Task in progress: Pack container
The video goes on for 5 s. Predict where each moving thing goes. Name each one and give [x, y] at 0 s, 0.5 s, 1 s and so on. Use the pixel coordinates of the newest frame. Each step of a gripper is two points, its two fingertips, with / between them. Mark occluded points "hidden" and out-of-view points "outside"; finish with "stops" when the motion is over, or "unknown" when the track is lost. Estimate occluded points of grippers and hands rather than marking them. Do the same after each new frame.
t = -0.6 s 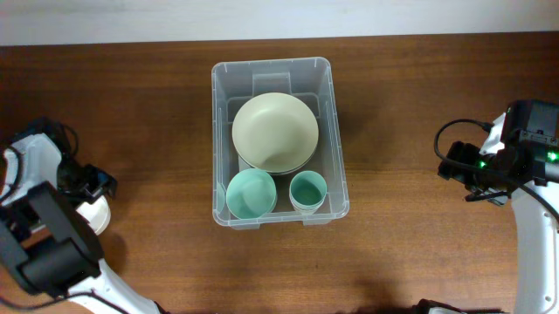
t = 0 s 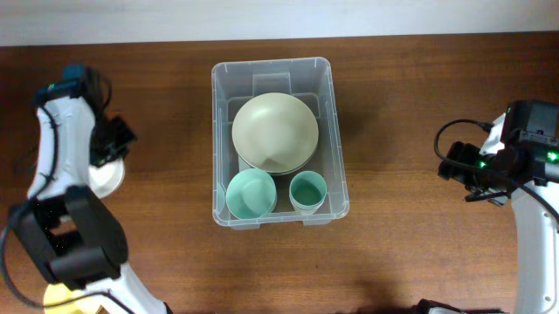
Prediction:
white bowl: [102, 176] [170, 184] [238, 191] [252, 193] [252, 193] [252, 193] [252, 193] [252, 193] hidden hidden hidden
yellow bowl: [75, 292] [75, 292] [75, 292] [75, 292] [75, 292] [76, 283] [82, 237] [87, 191] [169, 191] [252, 192] [252, 192]
robot's left gripper: [122, 164]/[122, 164] [256, 156]/[256, 156] [264, 187]/[286, 190] [206, 172]/[254, 167] [65, 249]/[94, 201] [82, 292]/[98, 249] [97, 270]/[97, 270] [104, 159]/[104, 159] [265, 148]/[265, 148] [238, 164]/[284, 163] [93, 144]/[135, 116]
robot's right gripper: [441, 167]/[474, 184] [441, 167]/[474, 184] [441, 167]/[474, 184] [441, 167]/[474, 184] [441, 167]/[474, 184] [441, 166]/[474, 184] [441, 166]/[474, 184] [441, 166]/[474, 183] [441, 166]/[474, 183] [441, 166]/[474, 183] [432, 140]/[471, 153]

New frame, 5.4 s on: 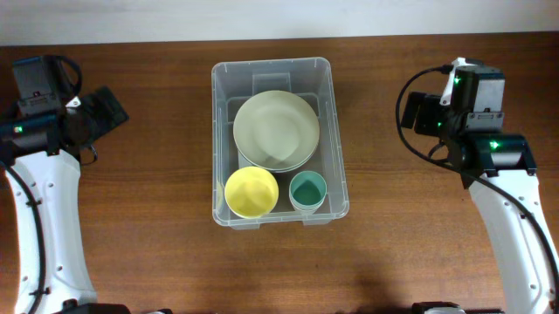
robot's left gripper: [70, 137]/[114, 110] [90, 168]/[144, 153] [100, 223]/[156, 210] [101, 224]/[156, 212] [102, 225]/[157, 212] [102, 225]/[157, 212] [102, 225]/[157, 212] [113, 230]/[165, 219] [125, 199]/[173, 192] [135, 201]/[183, 198] [135, 201]/[183, 198]
robot's right gripper: [411, 103]/[459, 110] [443, 147]/[499, 160] [431, 208]/[479, 226] [430, 208]/[478, 226] [410, 192]/[458, 195] [394, 191]/[440, 190] stops

